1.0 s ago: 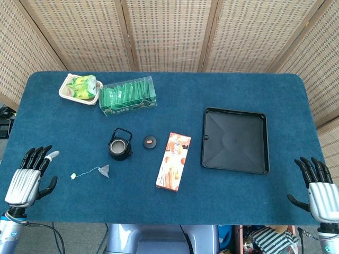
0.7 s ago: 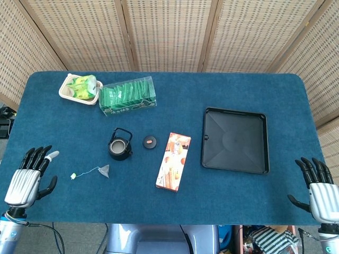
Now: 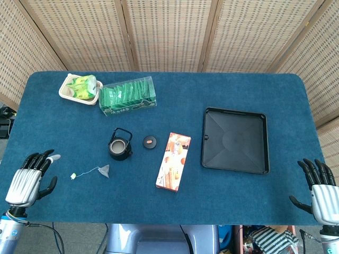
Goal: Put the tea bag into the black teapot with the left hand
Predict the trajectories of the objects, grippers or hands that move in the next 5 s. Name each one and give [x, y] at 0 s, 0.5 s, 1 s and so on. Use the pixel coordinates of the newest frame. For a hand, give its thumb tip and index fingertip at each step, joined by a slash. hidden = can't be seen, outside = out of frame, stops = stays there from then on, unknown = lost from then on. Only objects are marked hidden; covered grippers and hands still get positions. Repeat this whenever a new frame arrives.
left robot hand: [56, 177]/[59, 156] [59, 181]/[63, 167] [62, 183]/[65, 170] [65, 183]/[67, 172] [67, 183]/[69, 172] [71, 182]/[73, 172] [74, 181]/[75, 172] [75, 180]/[76, 173] [75, 179]/[76, 173] [75, 178]/[76, 174] [78, 178]/[78, 176]
right robot hand: [290, 197]/[298, 162] [291, 197]/[300, 162] [292, 197]/[301, 162] [292, 198]/[301, 162] [293, 198]/[303, 163] [295, 199]/[305, 164] [296, 199]/[307, 165] stops

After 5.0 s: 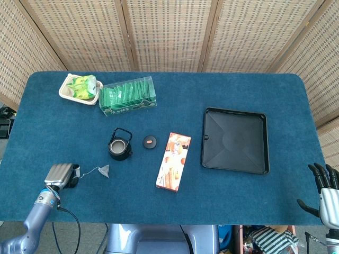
pyramid tea bag with string and tag: [104, 170] [104, 170] [104, 170] [104, 157] [115, 153] [121, 143] [118, 146] stops
left robot hand: [78, 178]/[78, 176] [78, 173]/[80, 171] [85, 161]/[87, 159] [97, 150]/[99, 148] [104, 135]/[106, 133] [108, 137]/[110, 134] [101, 151]/[103, 149] [93, 168]/[95, 166] [93, 174]/[101, 161] [98, 166]/[108, 147] [105, 166]/[113, 149]

